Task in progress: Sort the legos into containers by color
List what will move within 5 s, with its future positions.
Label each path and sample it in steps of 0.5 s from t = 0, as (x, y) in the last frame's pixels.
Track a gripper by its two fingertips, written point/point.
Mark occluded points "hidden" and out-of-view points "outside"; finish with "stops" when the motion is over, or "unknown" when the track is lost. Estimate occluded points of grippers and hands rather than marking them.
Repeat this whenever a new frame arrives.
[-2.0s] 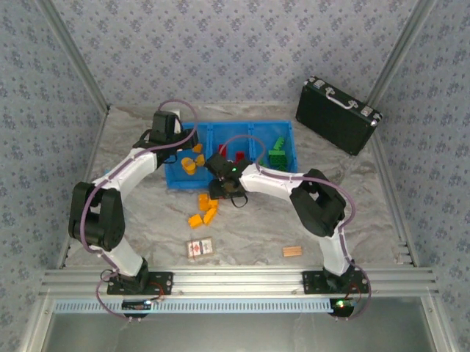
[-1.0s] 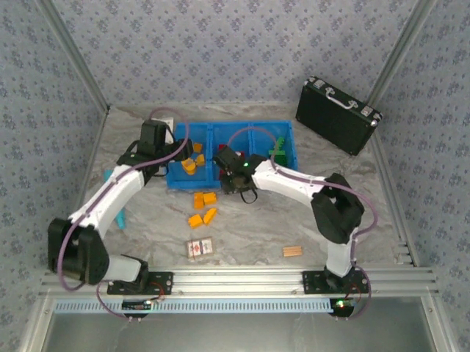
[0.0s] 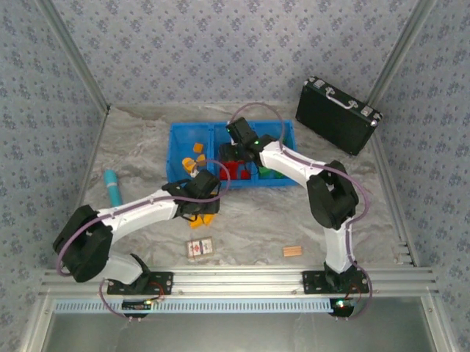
square yellow lego brick: (210, 198) hidden hidden hidden hidden hidden hidden (190, 153) stops
robot's left gripper: (200, 203)/(214, 204) (204, 197)/(219, 197) (203, 198)/(218, 198) (205, 200)/(217, 200) (205, 196)/(215, 196) (183, 158)/(194, 157) (191, 154)/(200, 154) (187, 147)/(201, 146) (156, 134)/(174, 133) (148, 156)/(166, 154) (145, 180)/(162, 177)
robot's right gripper: (225, 153)/(239, 150) (229, 141)/(242, 138) (232, 142)/(245, 139) (234, 141)/(248, 138) (237, 142)/(251, 139) (232, 173)/(245, 159) (221, 224)/(216, 201) (214, 229)/(206, 209) (213, 225)/(206, 209) (212, 220)/(209, 214) (208, 210)/(206, 205)

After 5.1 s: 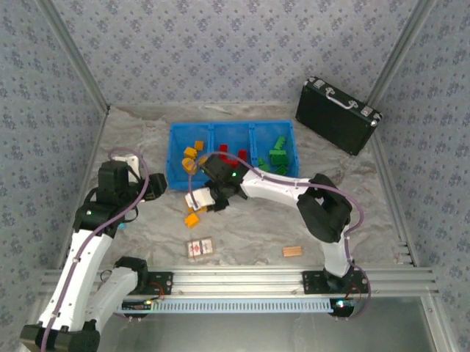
narrow yellow lego brick: (201, 209) (195, 182) (192, 172) (192, 175) (191, 175) (191, 175) (191, 175) hidden hidden (191, 175) (191, 175)
robot's left gripper: (145, 182)/(162, 178) (155, 200)/(168, 196) (169, 221)/(183, 215) (178, 222)/(194, 215) (180, 223)/(196, 216) (184, 222)/(199, 216) (185, 224)/(197, 219) (186, 203)/(197, 200) (185, 166)/(196, 164) (192, 152)/(203, 151) (189, 151)/(204, 151)
robot's right gripper: (206, 206)/(204, 201) (190, 166)/(189, 161) (191, 164)/(189, 151) (195, 164)/(193, 142) (206, 158)/(207, 136) (207, 156)/(208, 133) (208, 152)/(210, 129) (232, 155)/(244, 131) (253, 138)/(279, 122) (287, 136)/(317, 126) (285, 146)/(313, 139)

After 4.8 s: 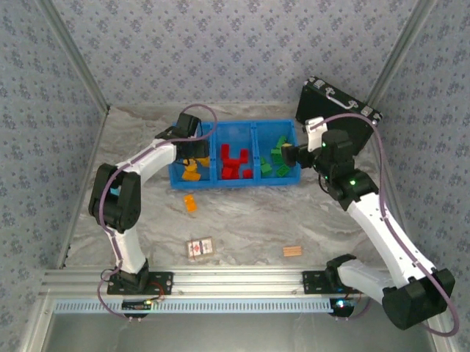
long yellow lego brick: (190, 203) (190, 203) hidden hidden hidden hidden hidden hidden hidden hidden (194, 150)
robot's left gripper: (189, 152)/(204, 150) (188, 152)/(205, 153) (175, 207)/(192, 203) (172, 213)/(198, 207) (178, 204)/(204, 200) (180, 203)/(206, 199) (185, 205)/(206, 202) (187, 204)/(200, 201) (188, 205)/(196, 203) (183, 161)/(191, 158) (193, 138)/(200, 136)
robot's right gripper: (287, 145)/(315, 137) (277, 148)/(301, 140) (264, 152)/(285, 141) (260, 158)/(281, 146) (261, 159)/(283, 148) (262, 161)/(283, 150) (262, 163)/(283, 152) (262, 163)/(283, 151) (261, 164)/(281, 153) (259, 160)/(281, 150) (263, 171)/(285, 161)

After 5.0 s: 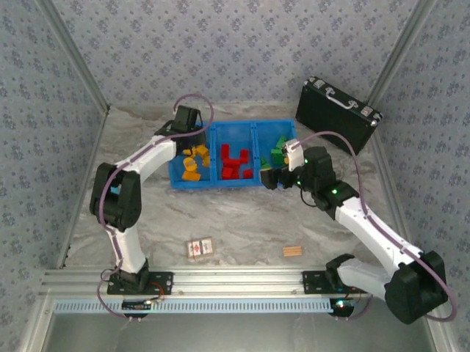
long yellow lego brick: (194, 150) hidden hidden hidden (199, 163) stops
robot's left gripper: (193, 137)/(200, 135) (197, 144)/(204, 142) (197, 158)/(203, 156) (192, 162)/(204, 159) (181, 126)/(196, 124) (131, 155)/(143, 153) (114, 195)/(142, 187) (119, 184)/(144, 176) (129, 172)/(154, 167) stops
robot's right gripper: (262, 171)/(284, 161) (266, 175)/(289, 166) (266, 176)/(289, 168) (266, 177)/(289, 169) (274, 174)/(299, 165) (299, 169)/(329, 167) (311, 200)/(340, 205) (308, 188)/(336, 193) (319, 170)/(346, 175) (312, 169)/(337, 170) (312, 169)/(336, 169)

